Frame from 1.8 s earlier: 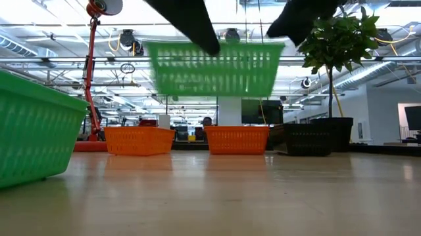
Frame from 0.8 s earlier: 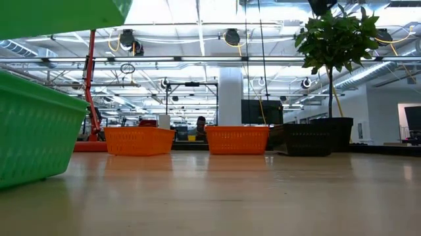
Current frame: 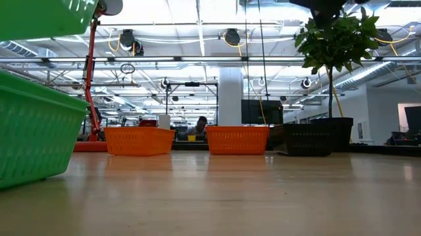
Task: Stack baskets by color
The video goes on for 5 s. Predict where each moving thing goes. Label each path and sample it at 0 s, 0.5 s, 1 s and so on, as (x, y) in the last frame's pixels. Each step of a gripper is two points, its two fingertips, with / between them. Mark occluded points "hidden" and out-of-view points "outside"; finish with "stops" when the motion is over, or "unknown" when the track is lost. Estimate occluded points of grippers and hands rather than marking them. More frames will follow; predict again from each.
green plastic basket: (36, 14) (35, 25) (33, 36) (32, 47) (29, 96) (28, 119) stops
robot's right gripper: outside outside/(291, 4) outside/(291, 4) outside/(291, 4) outside/(291, 4) outside/(292, 7) (300, 34)/(292, 43) (299, 32)/(291, 41) (296, 24)/(289, 34) (297, 24)/(289, 34) (298, 28)/(290, 38)

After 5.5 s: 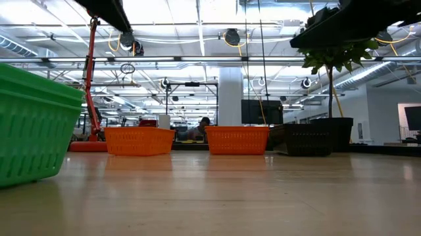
orange plastic basket: (139, 141) (139, 141) (139, 141) (143, 133) (147, 125) (168, 103) (200, 74) (218, 63) (220, 65) (226, 66) (228, 59)
robot's left gripper: (127, 26)/(123, 27) (142, 114)/(141, 116) (143, 125)/(140, 128) (140, 126)/(140, 127) (155, 98)/(155, 98) (172, 71)/(172, 71) (196, 31)/(196, 31) (205, 17)/(205, 17) (206, 20)/(206, 20) (197, 28)/(196, 36) (164, 47)/(166, 49)
robot's right gripper: (300, 42)/(291, 46) (295, 69)/(288, 70) (288, 78)/(282, 76) (272, 68)/(267, 67) (262, 63)/(260, 63) (254, 41)/(253, 45) (255, 31)/(251, 39) (243, 47)/(238, 55) (239, 58)/(238, 58) (240, 51)/(240, 52) (244, 53)/(244, 53)

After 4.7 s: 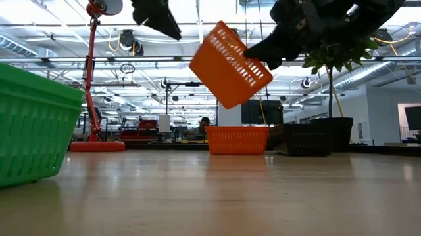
orange plastic basket: (230, 65) (228, 54) (230, 50) (230, 95) (235, 108) (236, 116) (237, 120) (237, 129) (237, 137) stops
robot's left gripper: (182, 32)/(183, 38) (159, 54)/(162, 55) (167, 72)/(169, 72) (167, 73)/(168, 73) (167, 73)/(168, 73) (167, 72)/(169, 72) (167, 72)/(169, 72) (168, 72)/(169, 72) (168, 72)/(169, 72) (171, 70)/(172, 69) (173, 67)/(174, 66)
robot's right gripper: (244, 55)/(243, 56) (239, 45)/(239, 46) (236, 41)/(237, 41) (232, 87)/(232, 87) (238, 105)/(238, 104) (237, 111)/(237, 111) (239, 113)/(239, 112) (237, 112)/(238, 111) (254, 102)/(255, 100) (270, 123)/(270, 123) (267, 124)/(267, 124)

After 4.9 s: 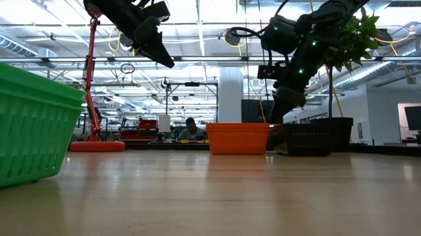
robot's left gripper: (173, 67)/(174, 66) (173, 67)/(174, 66) (180, 56)/(182, 55) (182, 53)/(182, 53) (161, 58)/(161, 58) (141, 58)/(141, 58) (134, 70)/(134, 70) (125, 78)/(125, 77) (125, 74)/(125, 73) (123, 70)/(123, 70) (116, 64)/(115, 64)
robot's right gripper: (268, 123)/(268, 123) (265, 123)/(265, 123) (268, 82)/(268, 82) (290, 72)/(290, 72) (306, 75)/(305, 75) (315, 73)/(315, 73) (320, 66)/(320, 66) (323, 65)/(323, 65) (324, 71)/(324, 71) (326, 74)/(326, 74) (327, 77)/(327, 77)

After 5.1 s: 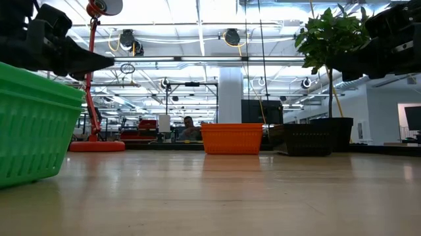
robot's left gripper: (114, 63)/(114, 62) (102, 56)/(102, 56) (98, 52)/(98, 52) (102, 57)/(101, 56) (104, 60)/(103, 59) stops

